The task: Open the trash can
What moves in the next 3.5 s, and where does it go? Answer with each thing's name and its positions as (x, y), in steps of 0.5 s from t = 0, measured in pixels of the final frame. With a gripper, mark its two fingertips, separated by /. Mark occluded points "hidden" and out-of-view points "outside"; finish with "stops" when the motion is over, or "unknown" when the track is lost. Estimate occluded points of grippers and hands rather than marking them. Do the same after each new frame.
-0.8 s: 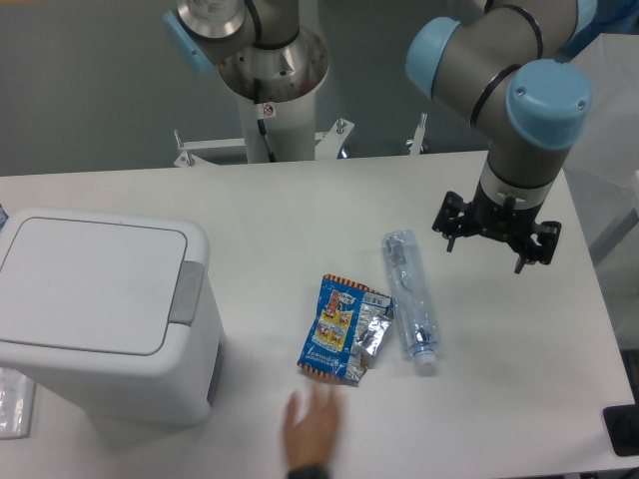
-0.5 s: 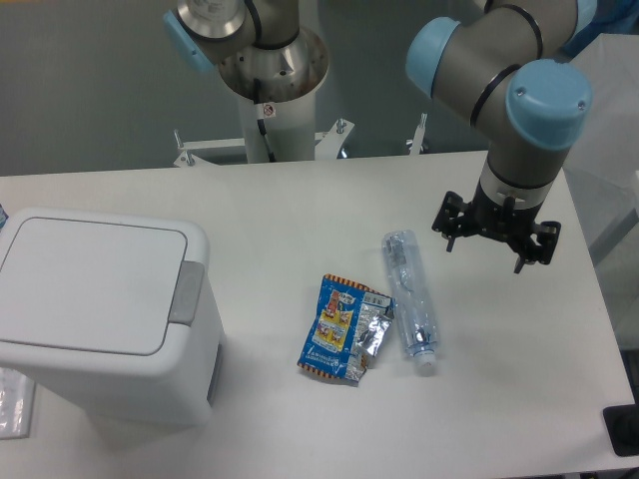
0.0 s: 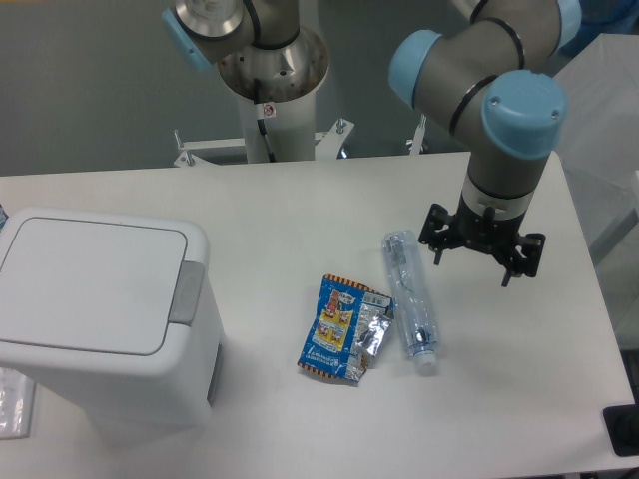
white trash can lid: (89, 284) (89, 284) (89, 284) (89, 284) (89, 284) (56, 266) (13, 247) (10, 253)
gripper: (506, 284)/(444, 264) (434, 308)/(368, 295) (368, 316)/(292, 295) (290, 308)/(213, 283) (278, 309)/(203, 283) (267, 322)/(195, 300) (268, 325)/(194, 303) (303, 319)/(222, 301)

